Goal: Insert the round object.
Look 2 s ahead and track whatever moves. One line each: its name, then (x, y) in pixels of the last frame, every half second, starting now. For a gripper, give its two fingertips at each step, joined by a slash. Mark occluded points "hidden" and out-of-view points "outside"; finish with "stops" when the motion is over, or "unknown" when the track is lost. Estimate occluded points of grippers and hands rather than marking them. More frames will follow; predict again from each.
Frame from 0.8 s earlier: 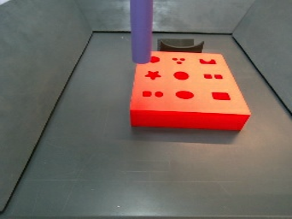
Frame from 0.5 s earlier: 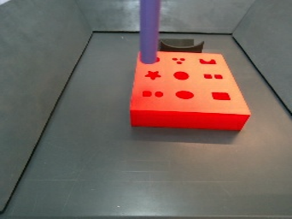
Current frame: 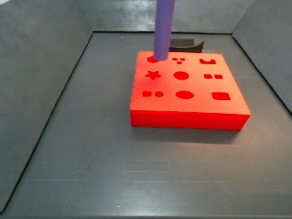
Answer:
purple cylindrical peg: (164, 25) (175, 33) (186, 39) (189, 40) (186, 45)
gripper: outside outside (201, 9)/(181, 10) (209, 9)/(189, 10) (198, 16)/(178, 17)

